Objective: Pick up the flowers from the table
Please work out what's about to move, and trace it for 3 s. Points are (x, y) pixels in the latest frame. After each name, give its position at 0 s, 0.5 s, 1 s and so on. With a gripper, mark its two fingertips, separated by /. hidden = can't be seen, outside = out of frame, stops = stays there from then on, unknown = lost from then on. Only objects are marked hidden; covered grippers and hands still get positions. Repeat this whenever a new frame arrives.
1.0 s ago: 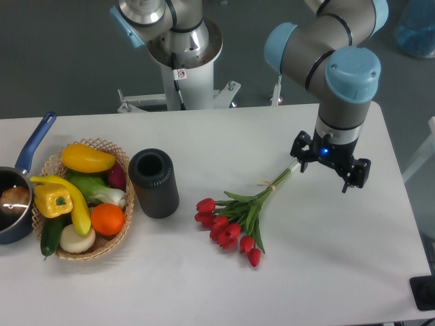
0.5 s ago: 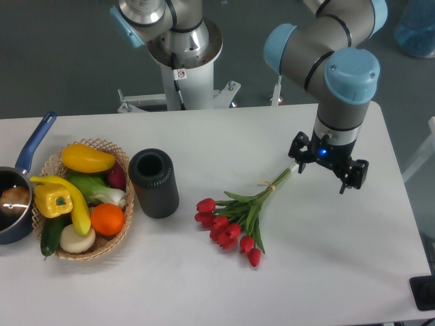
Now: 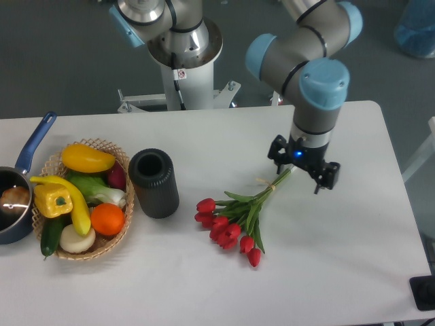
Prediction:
bunch of red tulips: (239, 217) (239, 217) (239, 217) (239, 217) (240, 216) (253, 217) (277, 219)
gripper: (319, 191)/(284, 173) (300, 191)/(268, 172) (280, 200)/(252, 179) (271, 206)/(248, 187) (261, 203)/(252, 195) (258, 199)/(258, 199) (286, 196)/(286, 196)

